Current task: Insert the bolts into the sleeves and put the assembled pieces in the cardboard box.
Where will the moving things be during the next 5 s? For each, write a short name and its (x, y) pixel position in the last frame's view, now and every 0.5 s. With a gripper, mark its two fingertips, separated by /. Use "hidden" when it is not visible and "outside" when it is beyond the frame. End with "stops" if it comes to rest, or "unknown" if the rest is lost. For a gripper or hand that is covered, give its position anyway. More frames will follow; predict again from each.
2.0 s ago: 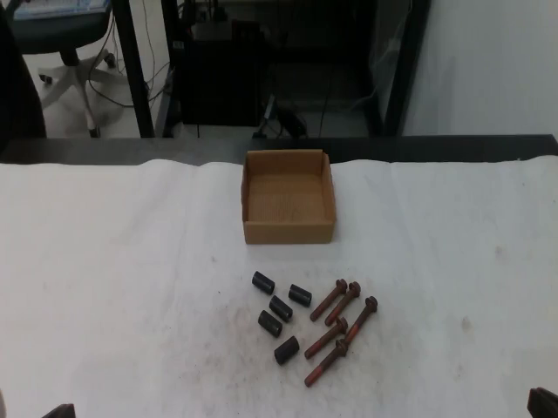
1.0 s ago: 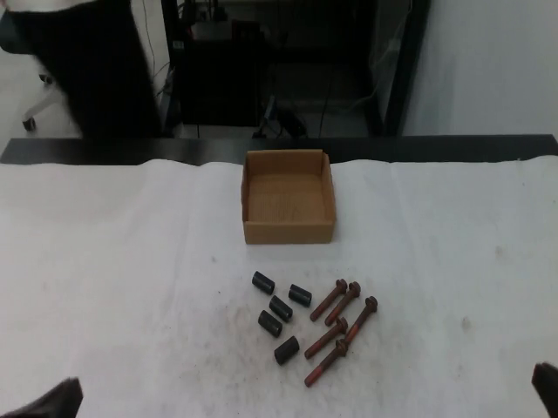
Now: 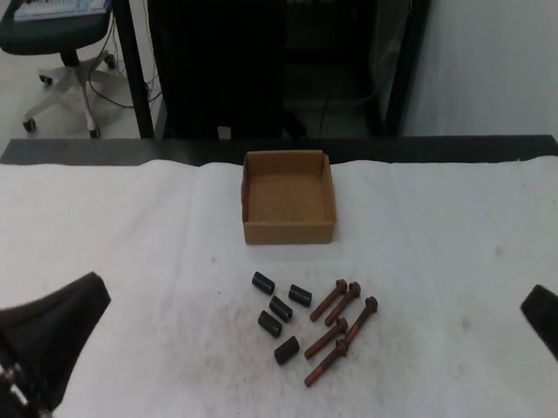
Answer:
black cylindrical sleeve: (300, 295) (301, 293) (301, 293) (301, 293) (301, 293) (301, 293) (301, 293) (301, 293) (294, 261) (295, 253) (295, 253)
left gripper: (92, 273)/(102, 280) (173, 219)/(180, 228) (221, 207)/(223, 219) (319, 256)/(334, 264) (333, 279)/(347, 289) (321, 295)/(336, 305) (320, 292)/(336, 302) (322, 292)/(336, 300) (324, 286)/(331, 293) (340, 134)/(349, 141) (217, 145)/(227, 154)
right gripper: (526, 301)/(537, 286) (484, 220)/(493, 205) (370, 219)/(377, 229) (439, 207)/(457, 219) (469, 193)/(487, 204) (472, 190)/(490, 201) (473, 190)/(491, 200) (473, 190)/(491, 200) (474, 196)/(493, 206) (464, 194)/(484, 206) (373, 204)/(390, 212)

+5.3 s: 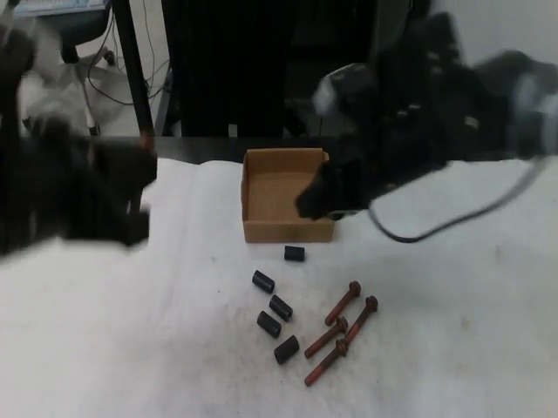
rusty flange bolt: (142, 177) (131, 226) (131, 225) (131, 225) (129, 224) (123, 222) (122, 221) (121, 194) (171, 118) (244, 15) (269, 11)
black cylindrical sleeve: (263, 282) (263, 282) (263, 282) (263, 282) (264, 282) (264, 282) (264, 280) hidden hidden (326, 119) (311, 114)
left gripper: (143, 152)/(153, 161) (132, 197)/(142, 205) (132, 195)/(142, 203) (132, 195)/(142, 203) (130, 194)/(141, 202) (125, 191)/(136, 199) (124, 191)/(134, 199) (120, 164)/(131, 172) (169, 86)/(178, 95) (240, 5)/(249, 6) (265, 0)/(273, 1)
right gripper: (318, 210)/(334, 215) (284, 250)/(298, 245) (270, 278)/(282, 265) (263, 286)/(274, 269) (262, 287)/(272, 272) (262, 288)/(271, 276) (262, 286)/(270, 275) (266, 247)/(276, 237) (308, 167)/(317, 157) (319, 128)/(328, 113) (303, 122)/(314, 108)

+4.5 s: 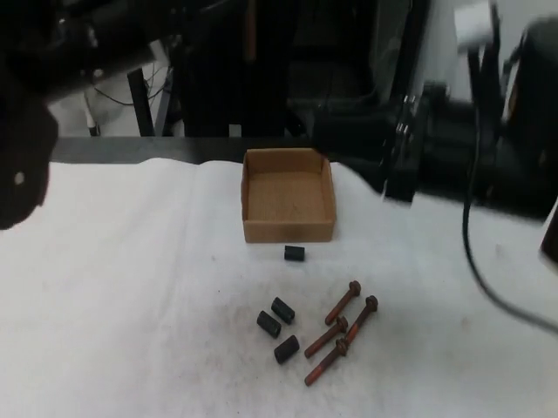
rusty flange bolt: (250, 7) (271, 11) (286, 15) (289, 31) (292, 39) (295, 45) (299, 67) (299, 97) (311, 120) (296, 166) (285, 190)
black cylindrical sleeve: (323, 121) (310, 113) (300, 113) (296, 107) (292, 100) (293, 88) (298, 67) (298, 79) (307, 107) (291, 157) (282, 183)
left gripper: (246, 0)/(255, 0) (266, 0)/(274, 1) (282, 0)/(289, 3) (285, 9)/(292, 17) (288, 14)/(296, 24) (290, 9)/(297, 21) (293, 19)/(302, 11) (281, 10)/(291, 2) (223, 41)/(234, 34) (182, 192)/(186, 172) (177, 226)/(181, 202)
right gripper: (316, 130)/(325, 115) (302, 122)/(313, 108) (292, 122)/(304, 109) (289, 117)/(300, 103) (285, 109)/(296, 96) (285, 98)/(297, 84) (289, 77)/(302, 63) (289, 88)/(303, 74) (301, 114)/(312, 102) (286, 161)/(297, 154) (276, 187)/(288, 180)

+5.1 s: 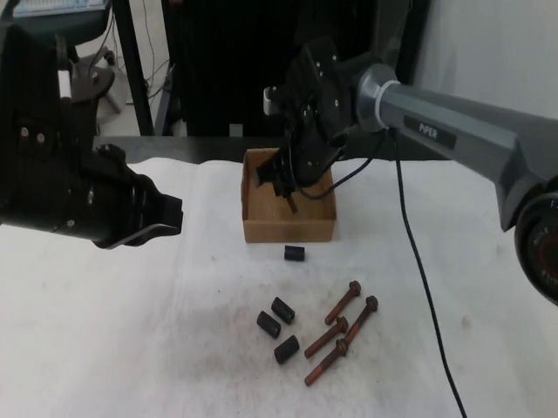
left gripper: (177, 227)/(180, 203) (177, 227)/(180, 203) (235, 255)/(245, 248) (292, 283)/(309, 293) (309, 284)/(327, 296) (326, 285)/(345, 298) (344, 286)/(363, 300) (344, 287)/(363, 301) (341, 293)/(359, 306) (340, 298)/(355, 310) (344, 298)/(352, 306)
right gripper: (276, 190)/(288, 183) (279, 166)/(299, 158) (344, 137)/(360, 128) (408, 107)/(420, 98) (436, 163)/(448, 160) (464, 220)/(475, 222) (493, 276)/(503, 284) (492, 275)/(503, 283) (492, 271)/(502, 279) stops

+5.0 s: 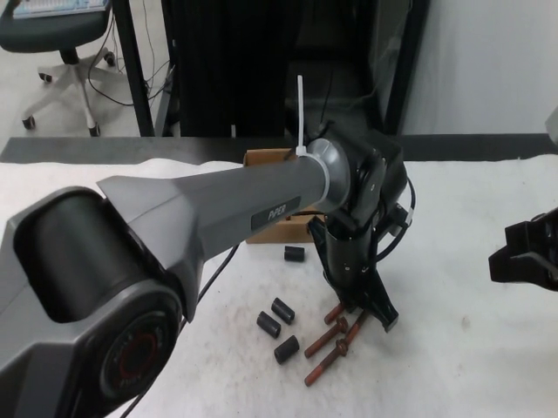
rusty flange bolt: (344, 303) (348, 251) (256, 191) (172, 162) (150, 198) (150, 198) (150, 203) (149, 212) (148, 219) (148, 219) (150, 180)
left gripper: (344, 298)/(352, 306) (347, 246)/(356, 253) (254, 178)/(264, 186) (171, 140)/(182, 148) (152, 169)/(163, 177) (152, 168)/(162, 177) (151, 174)/(162, 183) (151, 184)/(162, 192) (151, 192)/(161, 200) (151, 192)/(161, 200) (151, 149)/(162, 159)
right gripper: (491, 269)/(501, 278) (491, 267)/(501, 276) (425, 258)/(434, 266) (353, 264)/(365, 269) (296, 291)/(311, 284) (282, 307)/(295, 293) (281, 316)/(293, 302) (279, 315)/(291, 301) (278, 313)/(289, 301) (278, 311)/(288, 300) (283, 273)/(293, 262)

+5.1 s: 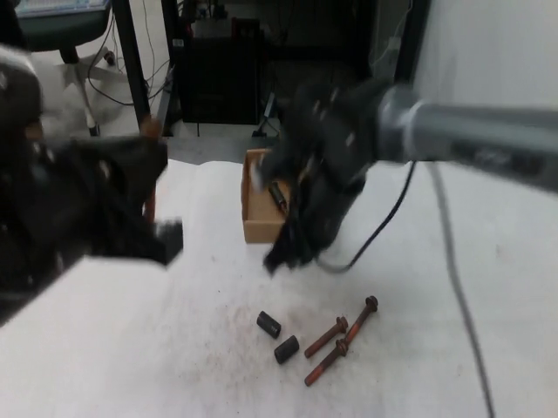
rusty flange bolt: (150, 171) (248, 66) (289, 4) (290, 4) (296, 5) (301, 6) (306, 7) (303, 6) (303, 9) (307, 20) (315, 31)
black cylindrical sleeve: hidden (315, 98) (322, 145) (314, 65) (312, 69) (309, 73) (307, 77) (307, 77) (307, 77) (307, 82) (306, 85)
left gripper: (151, 138)/(162, 149) (242, 25)/(254, 37) (283, 0)/(294, 0) (284, 0)/(295, 0) (290, 0)/(300, 0) (295, 0)/(305, 0) (301, 0)/(310, 0) (297, 0)/(307, 0) (297, 0)/(307, 0) (302, 2)/(312, 7) (310, 5)/(319, 17)
right gripper: (284, 263)/(295, 253) (308, 109)/(318, 96) (314, 153)/(325, 138) (303, 77)/(317, 59) (301, 82)/(315, 64) (298, 86)/(313, 68) (296, 90)/(310, 72) (296, 90)/(310, 72) (296, 90)/(310, 72) (296, 94)/(310, 76) (296, 98)/(310, 80)

